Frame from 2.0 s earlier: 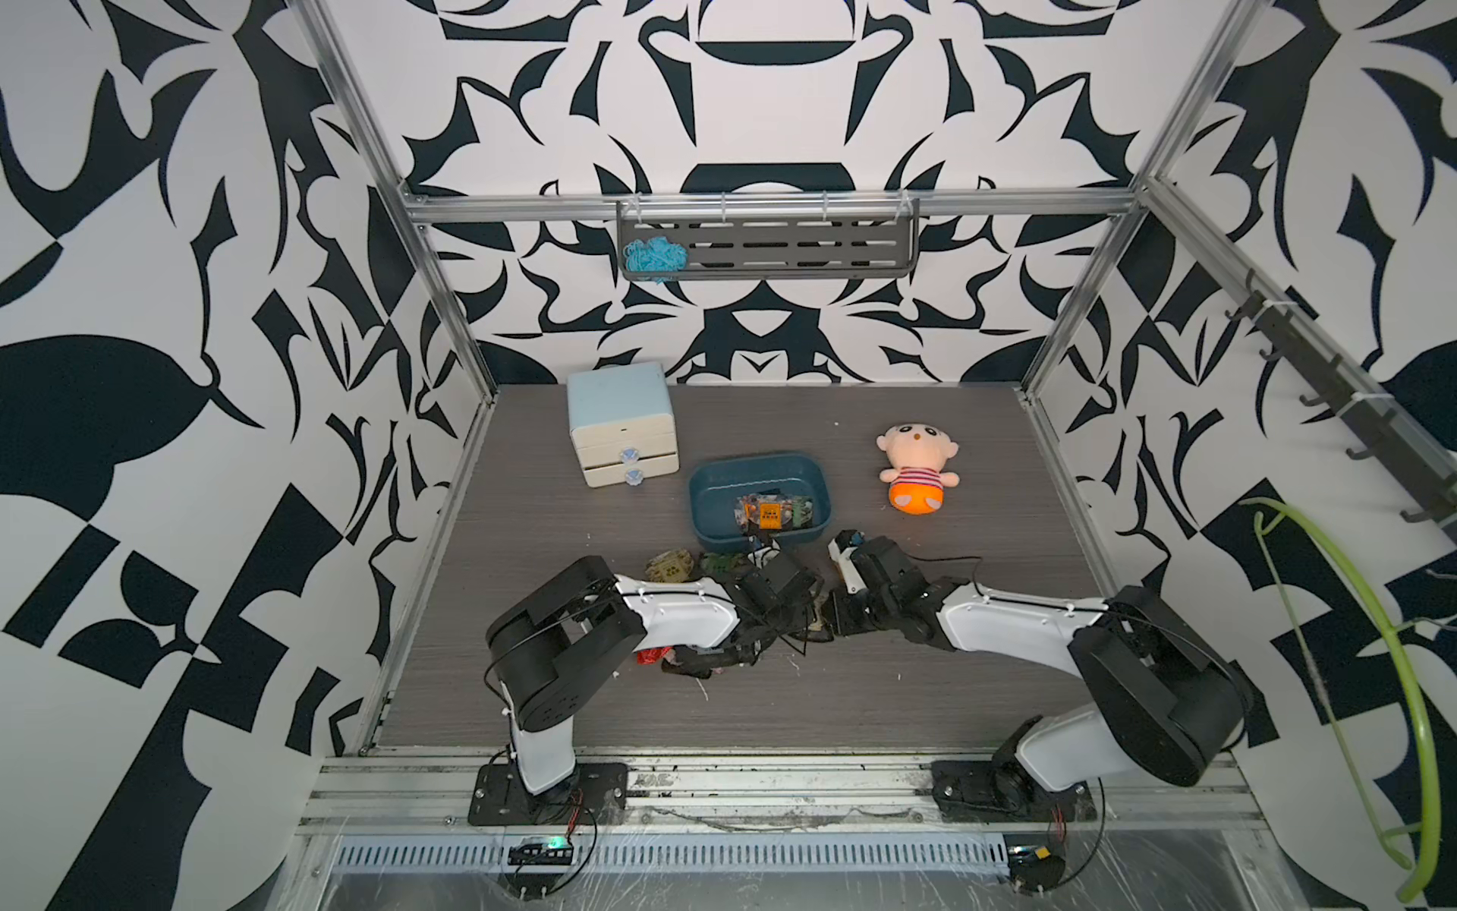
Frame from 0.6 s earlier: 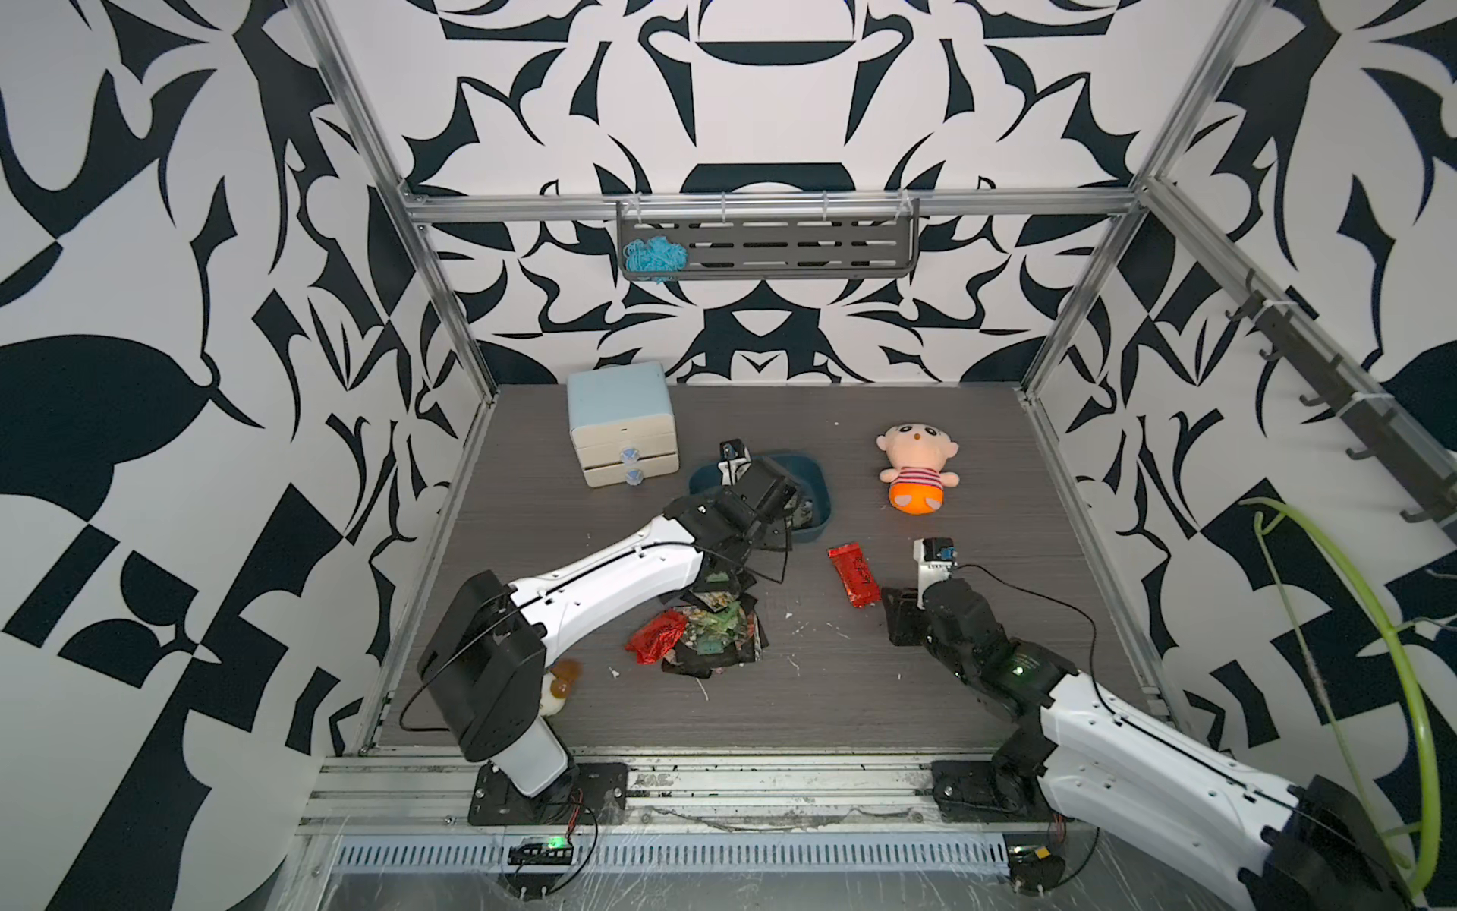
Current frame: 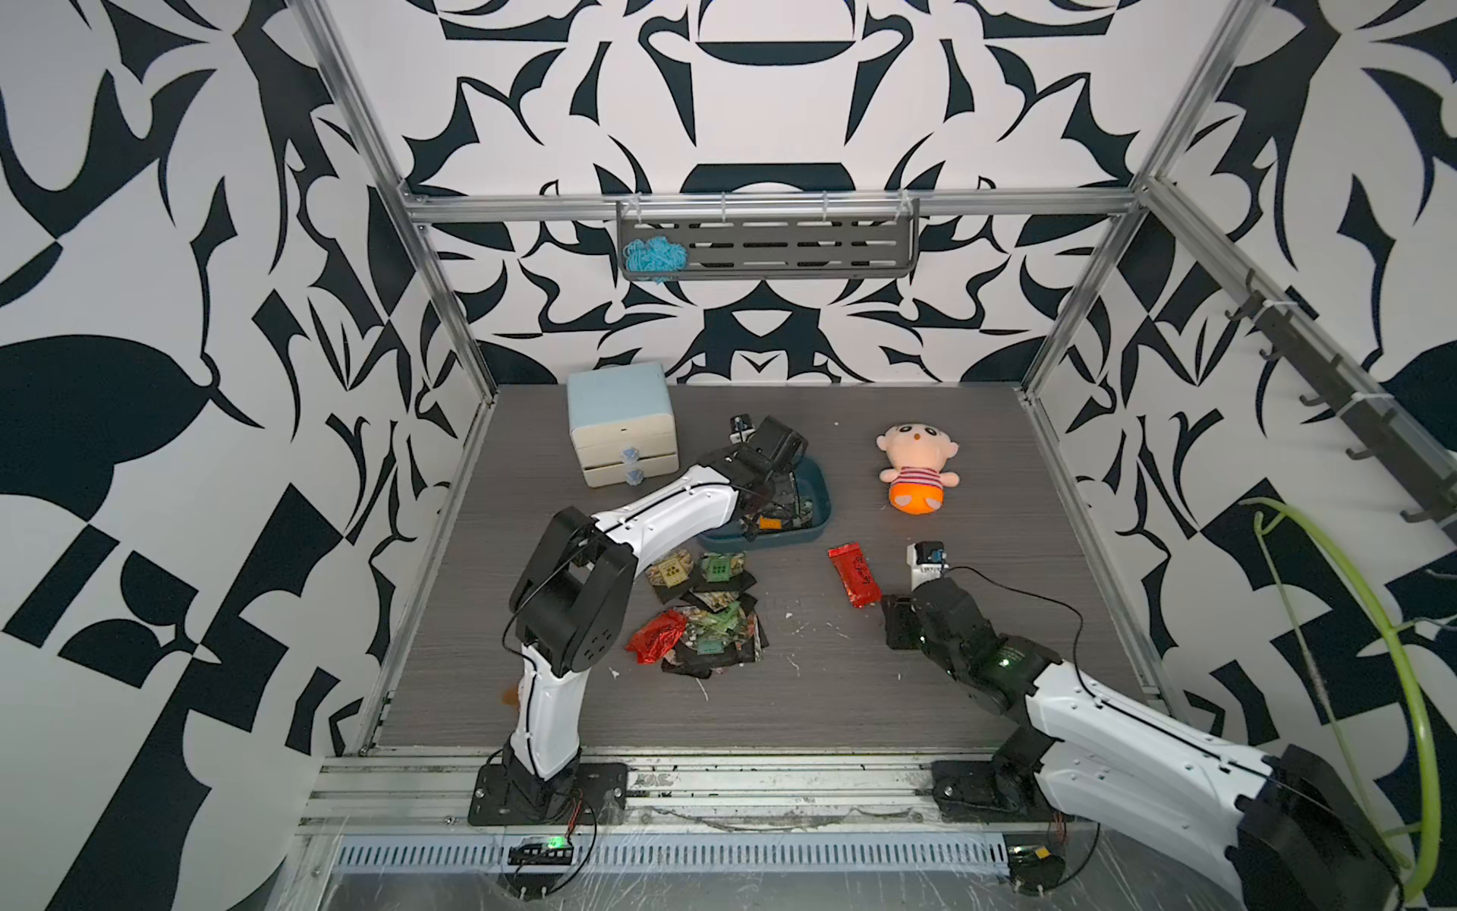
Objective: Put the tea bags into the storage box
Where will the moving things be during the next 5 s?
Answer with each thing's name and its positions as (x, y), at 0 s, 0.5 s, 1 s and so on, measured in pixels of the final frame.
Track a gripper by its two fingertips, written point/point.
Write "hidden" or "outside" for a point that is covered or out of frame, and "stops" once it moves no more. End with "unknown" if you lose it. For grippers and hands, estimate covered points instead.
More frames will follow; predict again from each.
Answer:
green tea bag: (722, 567) (722, 567) (722, 567) (722, 567) (722, 567) (722, 567) (722, 567) (724, 567) (728, 567) (742, 570) (756, 574)
robot's left gripper: (762, 489)/(763, 488) (758, 498)/(773, 495) (733, 510)/(762, 500) (714, 559)/(737, 549) (684, 591)/(707, 579) (690, 590)/(708, 579) (695, 584)/(710, 575) (687, 573)/(704, 563) (688, 582)/(701, 575) (709, 590)/(720, 585) (713, 591)/(725, 586)
robot's right gripper: (880, 600)/(898, 600) (878, 600)/(894, 599) (878, 595)/(894, 595) (868, 597)/(884, 597) (820, 590)/(839, 588) (761, 582)/(780, 578) (744, 590)/(760, 587) (747, 581)/(761, 578) stops

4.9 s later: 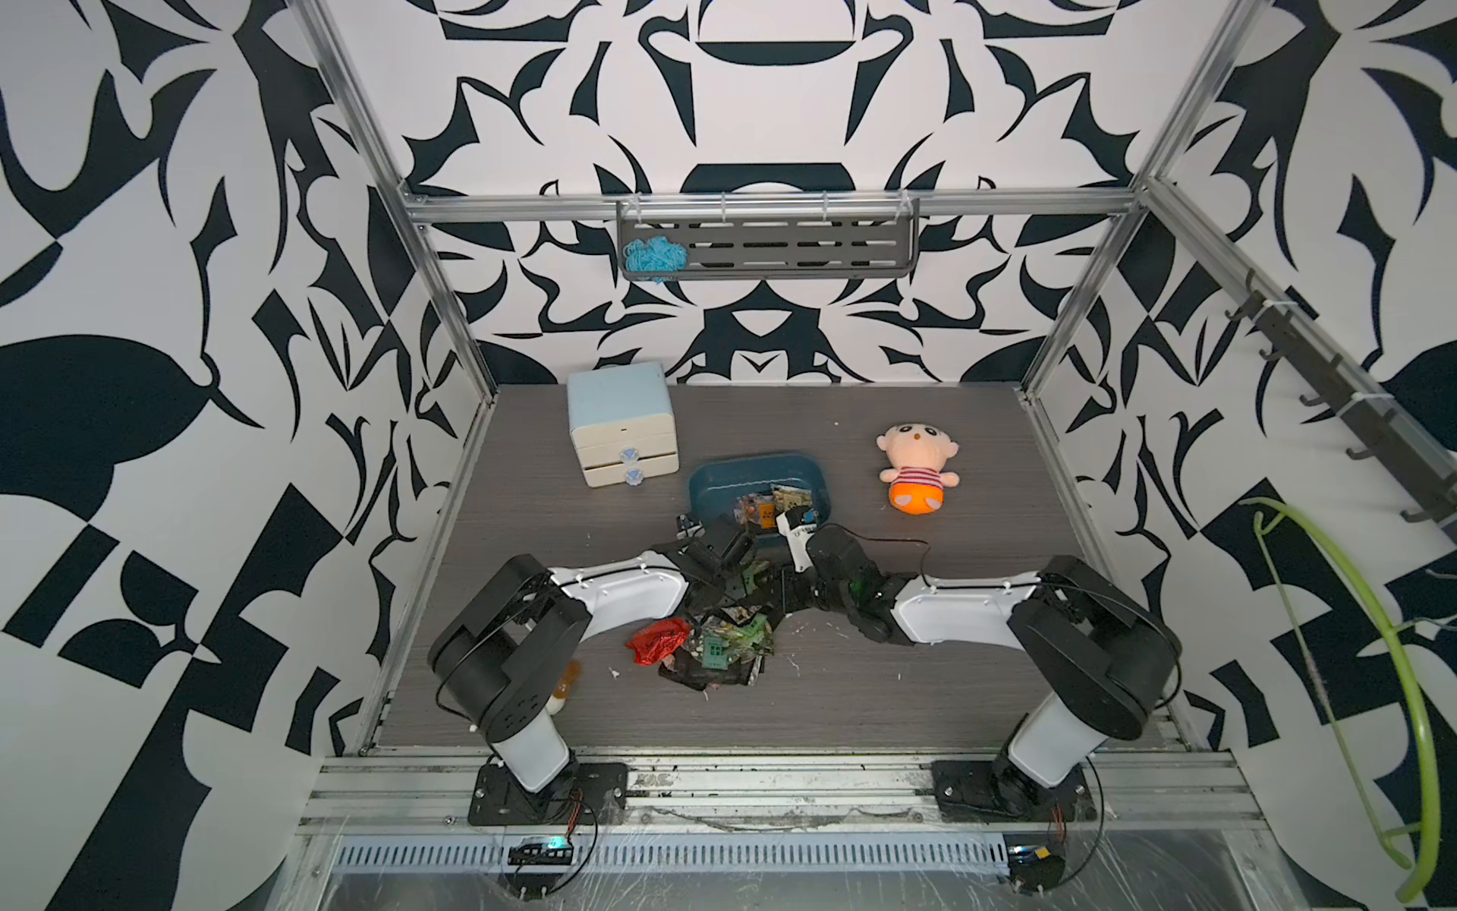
green tea bag: (756, 574) (756, 575) (758, 578) (759, 577) (760, 574) (776, 556) (775, 484) (748, 502) (734, 515) stops
robot's left gripper: (714, 590)/(726, 586) (714, 590)/(725, 586) (721, 589)/(733, 586) (726, 589)/(737, 586) (699, 575)/(727, 566) (624, 582)/(680, 559) (605, 597)/(662, 576) (603, 609)/(660, 589) (604, 619)/(661, 600) stops
robot's right gripper: (755, 580)/(768, 577) (757, 592)/(773, 590) (747, 592)/(761, 590) (750, 590)/(757, 589) (754, 585)/(754, 585) (788, 568)/(788, 568) (784, 479)/(784, 479) (756, 507)/(756, 507) (751, 506)/(771, 505) (782, 499)/(832, 491) (832, 558)/(887, 552)

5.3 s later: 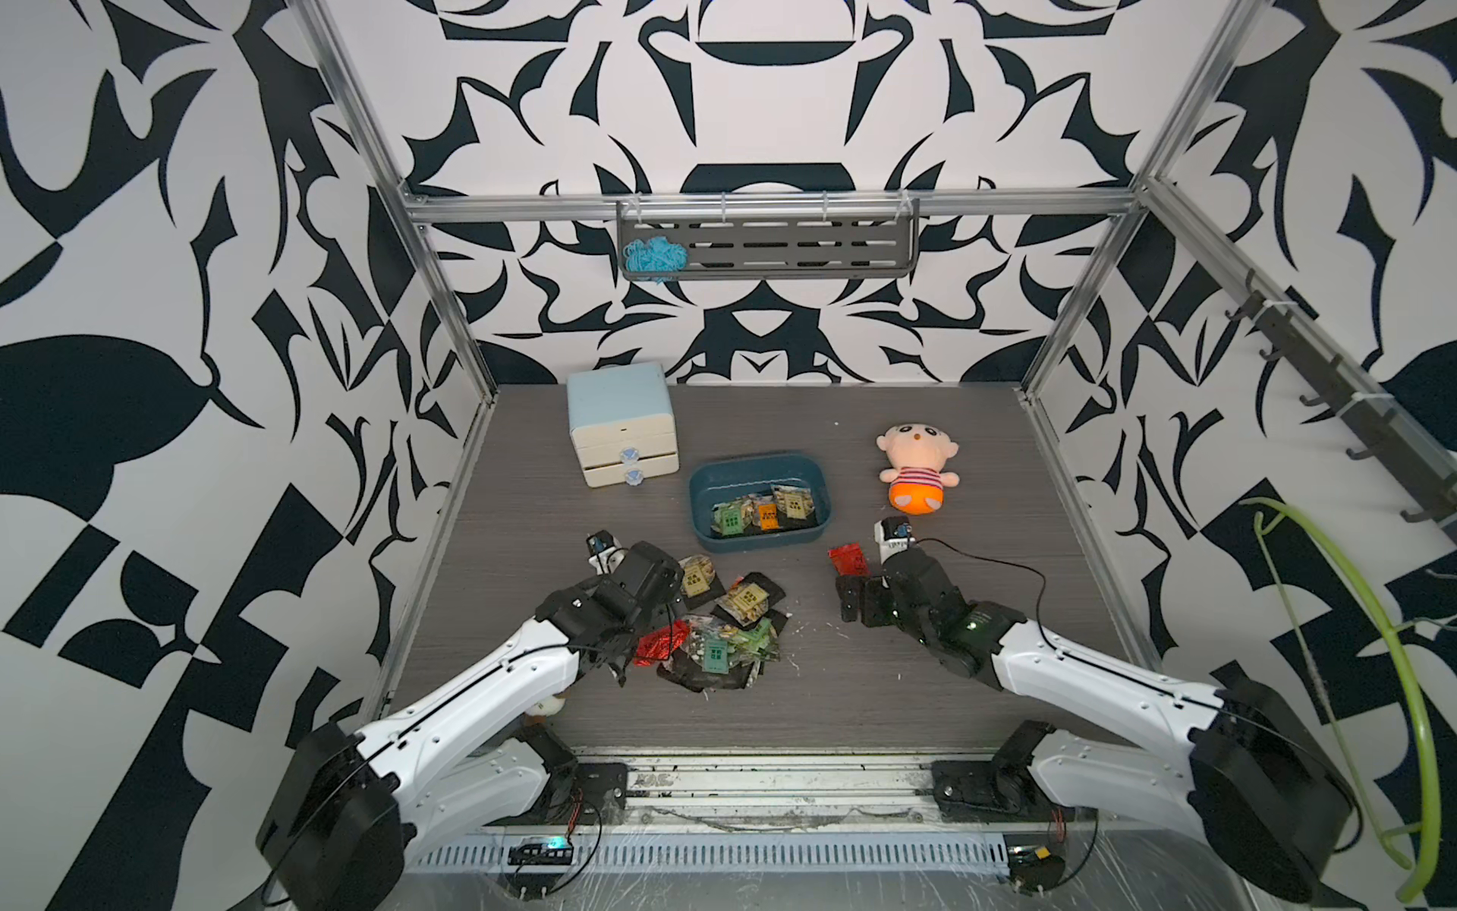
robot's left gripper: (621, 613)/(670, 588) (654, 588)/(686, 575) (662, 590)/(688, 581) (669, 583)/(685, 577) (673, 581)/(673, 581) (662, 591)/(662, 591) (655, 586)/(691, 575) (668, 576)/(711, 565) (675, 581)/(704, 574) (677, 584)/(694, 580) (672, 588)/(675, 588)
robot's right gripper: (838, 581)/(891, 577) (842, 572)/(895, 571) (832, 577)/(881, 574) (826, 577)/(876, 572) (824, 578)/(874, 572) (817, 582)/(865, 575) (804, 583)/(851, 574) stops

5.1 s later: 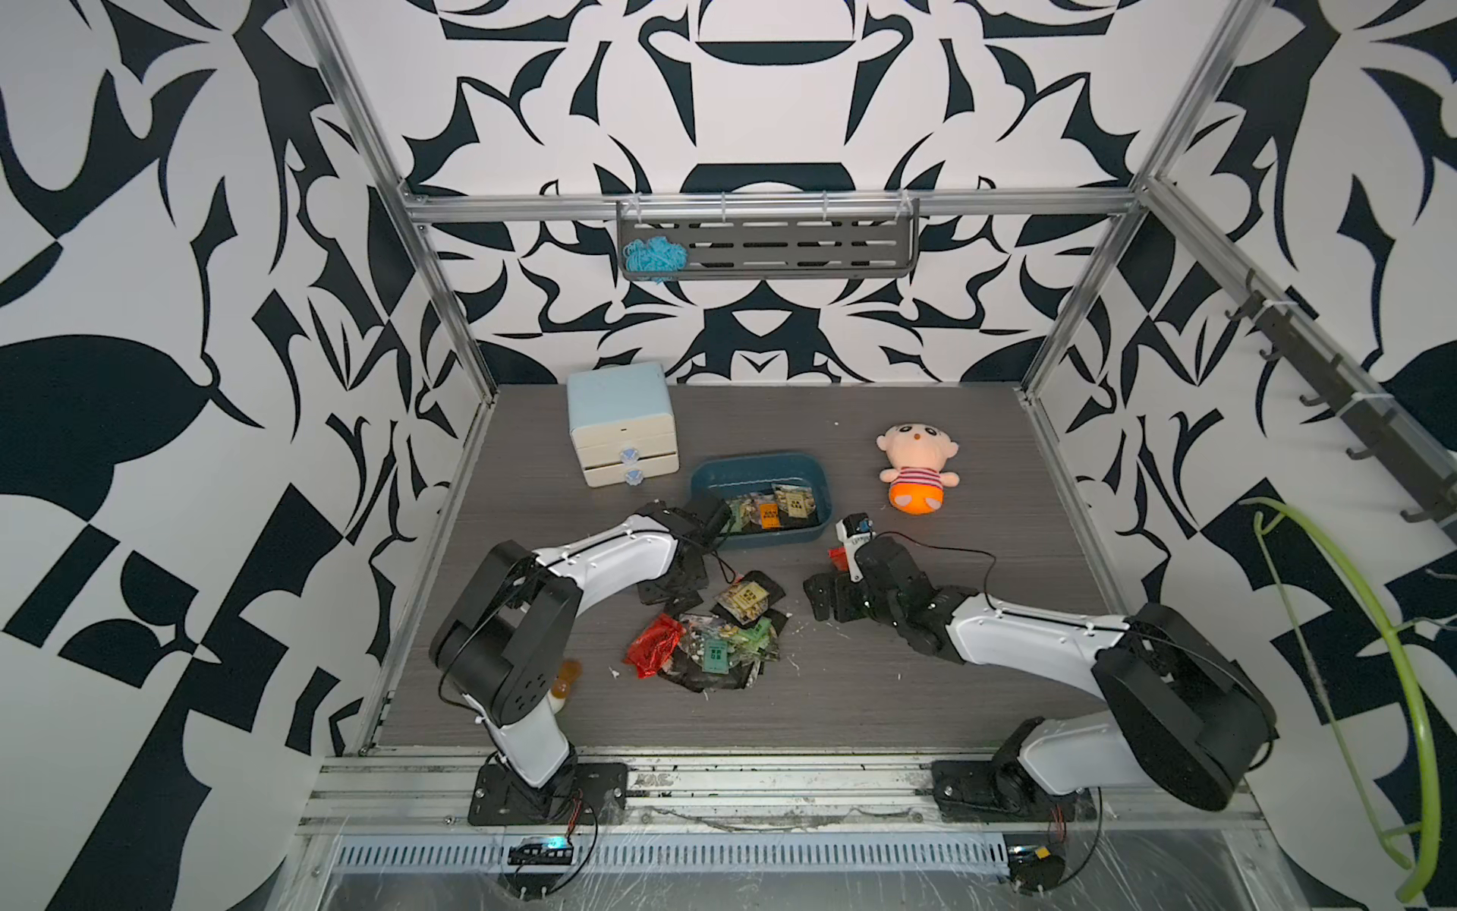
robot's left gripper: (666, 585)/(668, 585) (692, 506)/(695, 505) (739, 490)/(742, 490) (704, 496)/(731, 496) (678, 511)/(719, 507) (676, 583)/(716, 573) (691, 599)/(725, 585) (702, 607)/(727, 597) (725, 594)/(734, 590) stops
robot's right gripper: (805, 586)/(853, 577) (811, 582)/(860, 574) (824, 569)/(875, 563) (821, 577)/(872, 570) (824, 573)/(874, 568) (802, 586)/(838, 576) (774, 596)/(793, 589) (767, 597)/(788, 591) (769, 601)/(783, 598) stops

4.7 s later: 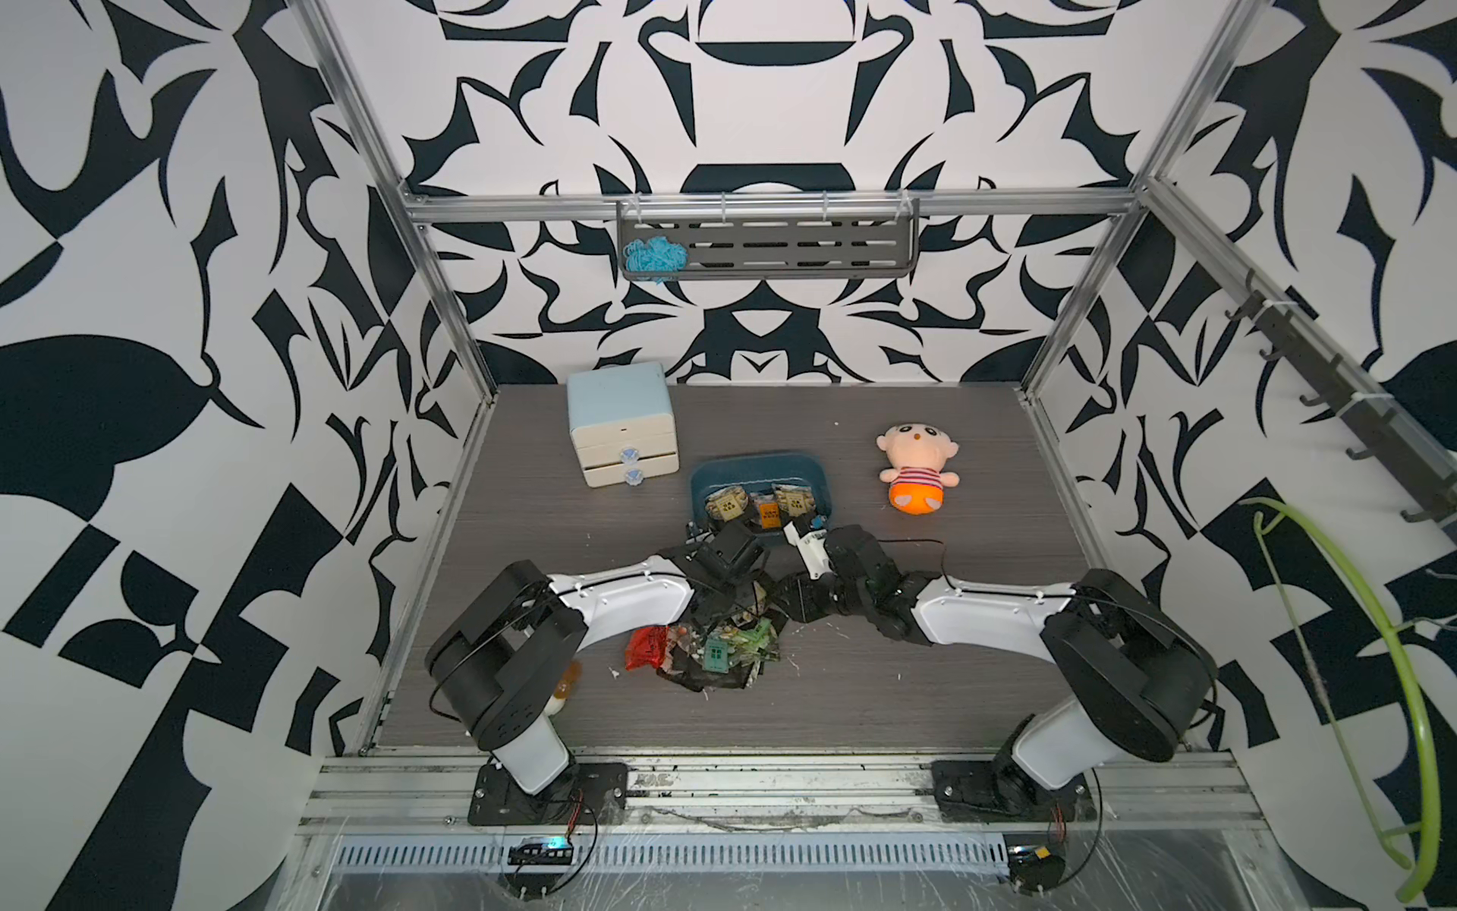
black tea bag with yellow label: (756, 599) (758, 599) (758, 599) (765, 594) (791, 578) (796, 543) (779, 501) (746, 504) (735, 512) stops
robot's left gripper: (728, 598)/(735, 595) (730, 599)/(735, 597) (730, 599)/(736, 597) (718, 590)/(746, 578) (697, 595)/(733, 579) (684, 606)/(720, 590) (655, 613)/(692, 596) (643, 619)/(680, 600) (641, 622)/(679, 604) (673, 610)/(704, 598) (705, 596)/(737, 586)
robot's right gripper: (768, 594)/(781, 590) (761, 605)/(775, 602) (767, 600)/(769, 599) (779, 587)/(779, 587) (805, 579)/(805, 579) (847, 536)/(847, 536) (789, 500)/(789, 500) (747, 501)/(747, 501) (783, 485)/(805, 484) (824, 573)/(837, 569) (797, 587)/(808, 583)

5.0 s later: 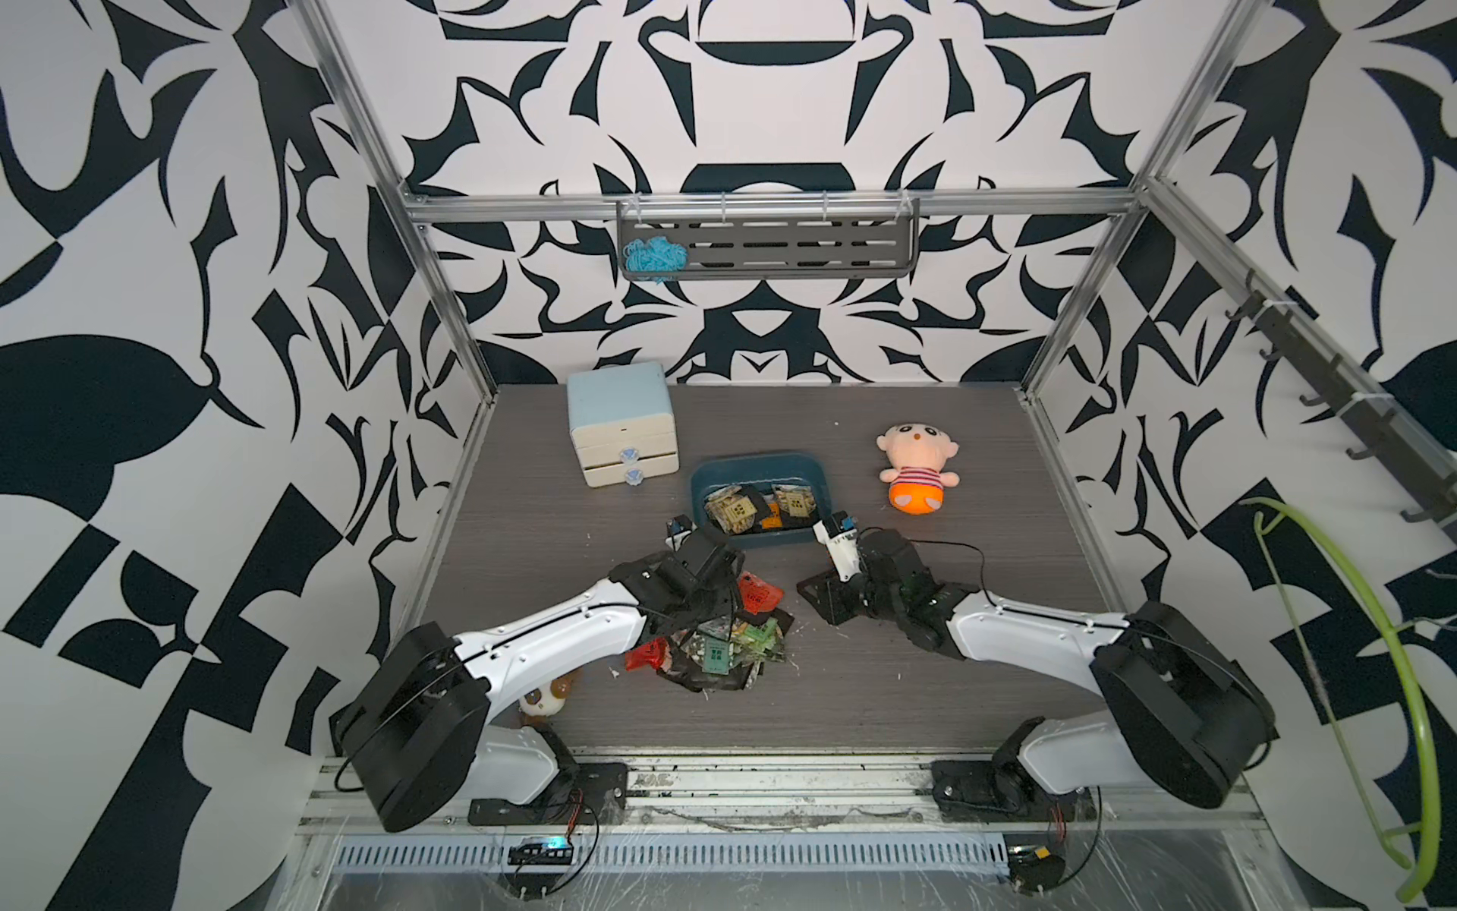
red tea bag: (756, 594) (756, 594) (756, 594) (756, 594) (754, 593) (755, 588) (757, 584) (758, 581) (759, 541) (762, 499) hidden
robot's left gripper: (703, 597)/(735, 587) (708, 597)/(740, 585) (711, 602)/(741, 589) (717, 603)/(743, 591) (711, 604)/(741, 590) (720, 597)/(742, 585) (730, 594)/(749, 583) (741, 589)/(741, 589) (737, 569)/(737, 569) (749, 499)/(749, 499) (774, 491)/(774, 491)
robot's right gripper: (798, 587)/(809, 583) (779, 589)/(789, 585) (772, 598)/(781, 595) (770, 601)/(778, 597) (769, 601)/(776, 598) (770, 601)/(776, 598) (770, 601)/(776, 598) (773, 598)/(780, 594) (809, 571)/(828, 565) (826, 559)/(847, 555) (826, 561)/(848, 557)

